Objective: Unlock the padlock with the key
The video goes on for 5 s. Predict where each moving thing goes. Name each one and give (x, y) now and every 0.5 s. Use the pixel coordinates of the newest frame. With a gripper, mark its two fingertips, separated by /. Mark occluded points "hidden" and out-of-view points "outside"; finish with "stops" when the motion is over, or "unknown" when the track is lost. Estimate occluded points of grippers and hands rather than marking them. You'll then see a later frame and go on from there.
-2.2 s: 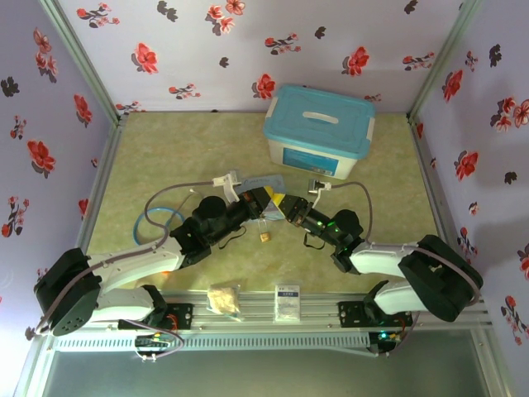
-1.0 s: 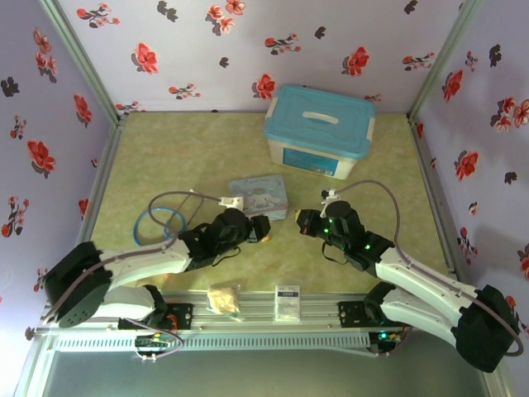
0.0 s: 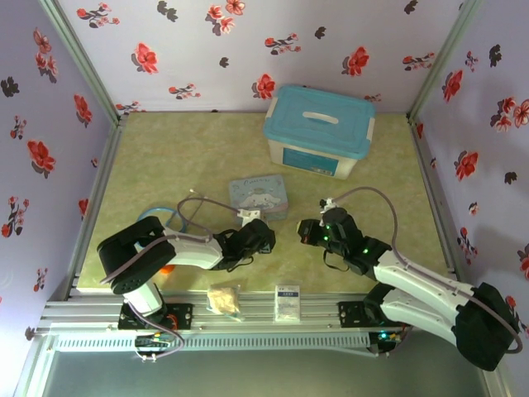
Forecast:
brass padlock: hidden (265, 227) (263, 225) (263, 220) (261, 216) stops
small metal key: hidden (288, 229) (280, 235) (279, 233) (278, 227) (275, 225) (274, 224) stops
robot's left gripper: (264, 235)/(272, 235) (267, 234)/(270, 234) (265, 230)/(267, 229) (264, 224)/(266, 223) (264, 219)/(265, 218) stops
robot's right gripper: (300, 225)/(300, 225) (292, 230)/(292, 230) (285, 237)/(285, 237) (281, 233)/(281, 233) (279, 229)/(279, 229) (278, 228)/(278, 228) (275, 226)/(275, 226) (274, 230)/(274, 230) (276, 228)/(276, 228) stops

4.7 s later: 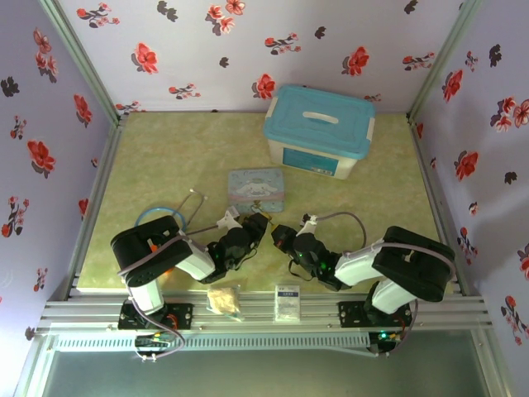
brass padlock: (264, 214) (261, 212) (262, 212) (264, 211) (265, 209) (267, 209) (272, 211) (274, 212) (272, 212) (268, 219) (266, 221)
robot's left gripper: (267, 217)/(267, 215) (264, 215)/(265, 213) (267, 215)/(267, 214) (268, 214)/(268, 212) (268, 212)/(268, 210) (271, 213)/(272, 211) (277, 216)/(278, 214) (279, 215)/(280, 214) (276, 216)/(277, 214) (273, 222)/(274, 221) (269, 224)/(270, 223)
robot's right gripper: (274, 227)/(274, 227) (273, 224)/(273, 224) (275, 224)/(275, 224) (275, 223)/(275, 223) (274, 222)/(274, 222) (276, 222)/(276, 222) (281, 222)/(281, 222) (283, 222)/(283, 222) (280, 222)/(280, 222) (286, 214)/(291, 217) (284, 231)/(295, 225)

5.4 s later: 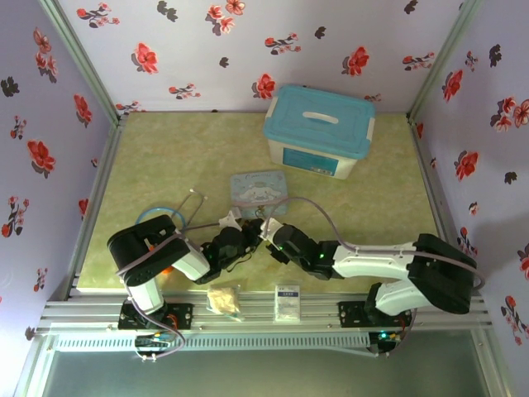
brass padlock: (264, 222) (262, 222) (262, 221) (260, 223) (257, 225) (252, 224) hidden hidden hidden hidden hidden
robot's left gripper: (269, 224)/(270, 222) (267, 224)/(268, 223) (266, 224)/(267, 223) (261, 228)/(263, 227) (263, 230)/(265, 229) (253, 231)/(256, 230) (247, 228)/(250, 228) (244, 230)/(249, 231) (246, 234)/(253, 235) (245, 233)/(252, 235) (250, 234)/(256, 236)
robot's right gripper: (272, 239)/(279, 230) (270, 231)/(272, 228) (269, 230)/(270, 229) (279, 229)/(290, 224) (280, 217)/(291, 214) (281, 216)/(291, 213) (284, 217)/(293, 214) (286, 217)/(295, 215) (291, 219)/(301, 218) stops

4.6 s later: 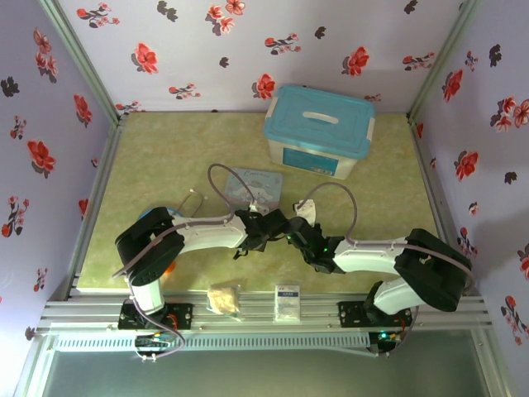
small blue tin box: (254, 193) (254, 193) (254, 193) (254, 193) (254, 193) (254, 193) (254, 193) (258, 193) (261, 193) (264, 191) (265, 189)
robot's left gripper: (246, 233)/(252, 235) (251, 235)/(255, 236) (259, 230)/(263, 231) (250, 222)/(263, 225) (226, 216)/(243, 215) (226, 219)/(243, 219) (225, 220)/(242, 219) (225, 218)/(242, 217) (222, 195)/(242, 194) (230, 190)/(247, 191) (233, 188)/(248, 191)
robot's right gripper: (293, 218)/(302, 217) (292, 215)/(301, 214) (293, 218)/(302, 218) (283, 224)/(295, 223) (260, 223)/(272, 221) (258, 226)/(269, 224) (259, 225)/(265, 225) (261, 225)/(267, 225) (269, 227)/(275, 228) (270, 226)/(275, 229) (269, 221)/(274, 224)

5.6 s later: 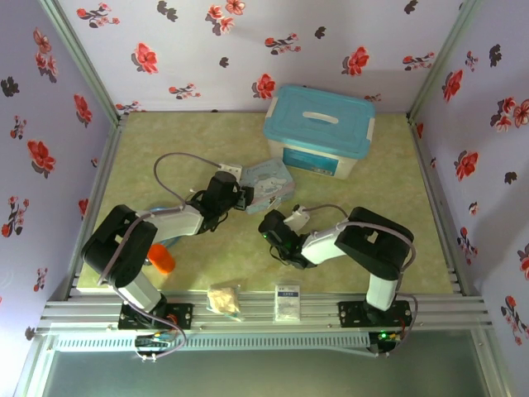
brass padlock: (273, 215) (278, 210) (283, 206) (290, 209) (296, 226) (304, 234) (310, 237) stops
robot's left gripper: (236, 187)/(250, 190) (237, 187)/(250, 190) (237, 188)/(250, 190) (235, 187)/(248, 189) (233, 178)/(246, 179) (229, 178)/(245, 179) (223, 174)/(240, 175) (208, 166)/(229, 167) (153, 183)/(183, 179) (137, 187)/(166, 183) (140, 188)/(169, 183)
robot's right gripper: (274, 212)/(277, 216) (280, 206)/(283, 210) (284, 201)/(287, 205) (290, 208)/(294, 211) (297, 227)/(303, 229) (304, 235)/(310, 236) (307, 237)/(316, 237) (303, 226)/(322, 226) (351, 186)/(378, 194) (364, 188)/(391, 195) (362, 184)/(390, 191)

